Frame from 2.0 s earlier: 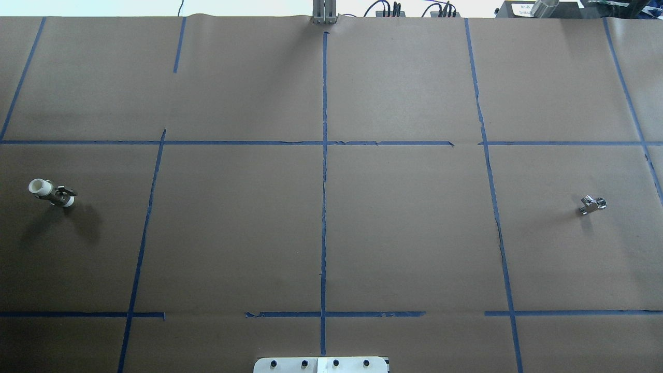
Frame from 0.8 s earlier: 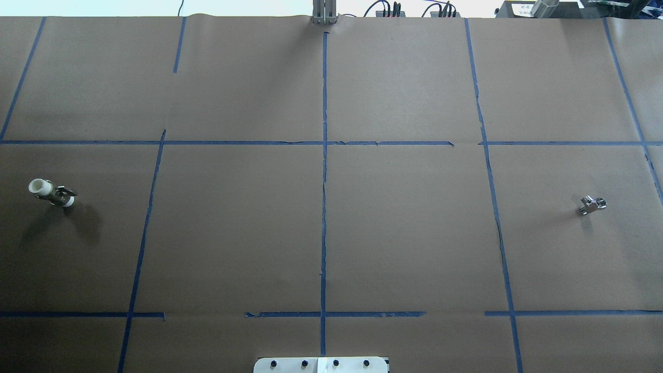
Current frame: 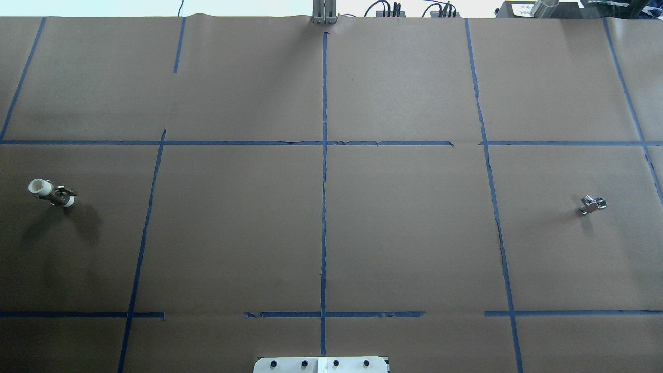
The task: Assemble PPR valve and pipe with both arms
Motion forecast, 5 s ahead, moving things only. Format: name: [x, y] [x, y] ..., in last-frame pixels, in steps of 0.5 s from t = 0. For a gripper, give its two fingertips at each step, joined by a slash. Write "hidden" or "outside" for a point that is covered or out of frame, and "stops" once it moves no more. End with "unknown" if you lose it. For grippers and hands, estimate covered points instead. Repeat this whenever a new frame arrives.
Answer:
white PPR valve with metal handle: [53, 193] [53, 193] [53, 193] [56, 191] [73, 187] [127, 176] [202, 175] [292, 179] [315, 189] [319, 196] [319, 197]
robot's left gripper: outside outside/[38, 179] [17, 185]/[56, 186] [33, 187]/[51, 187] [45, 180]/[60, 179] [102, 171]/[118, 166] [197, 180]/[212, 173] [285, 178]/[299, 170] [308, 186]/[322, 178] [311, 194]/[325, 187] [307, 196]/[327, 186]

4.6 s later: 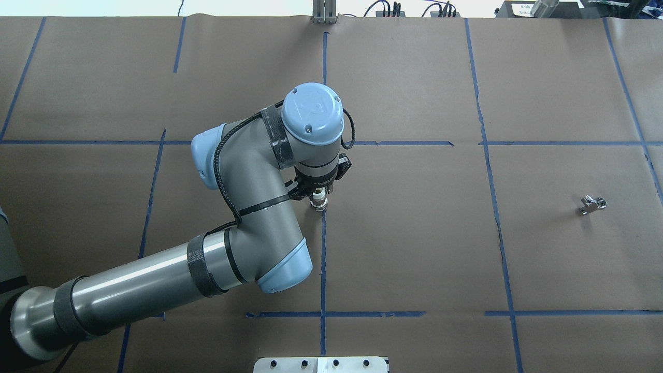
small chrome pipe fitting: [593, 205] [593, 205] [593, 205] [593, 205] [593, 205] [593, 205] [593, 205] [593, 205] [593, 205] [591, 205] [574, 194]
robot's left gripper: [311, 194]/[325, 187] [306, 196]/[327, 186] [291, 195]/[330, 179] [213, 190]/[257, 187] [66, 164]/[110, 176] outside outside outside stops
robot's right gripper: outside outside outside outside outside [642, 169]/outside [611, 166]/[643, 158] [582, 188]/[615, 178] [578, 207]/[609, 196] [580, 212]/[605, 203] [580, 204]/[588, 201]

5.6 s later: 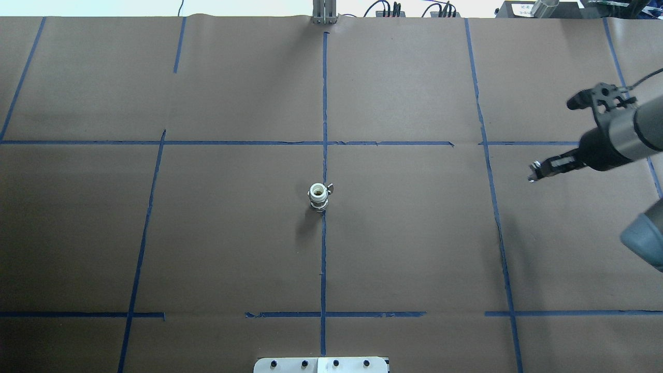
small chrome pipe fitting: [541, 170] [455, 176] [369, 182] [320, 181] [318, 182] [318, 182] [315, 180] [316, 182] stops
robot's right gripper: [533, 176]/[543, 173] [432, 170]/[443, 169] [351, 185]/[364, 182] [311, 182]/[323, 179] [310, 183]/[323, 179] [311, 183]/[323, 179] [306, 182]/[319, 178] [309, 183]/[321, 179] [309, 188]/[321, 184] [311, 191]/[323, 187] [306, 192]/[328, 185]

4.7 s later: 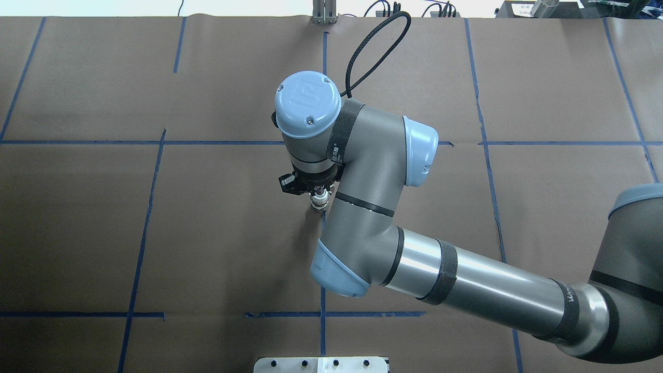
robot's right gripper: [311, 191]/[323, 187] [301, 193]/[332, 182] [303, 175]/[345, 163] [372, 121]/[412, 113] [481, 104]/[515, 92] [596, 126]/[624, 108] outside outside outside stops

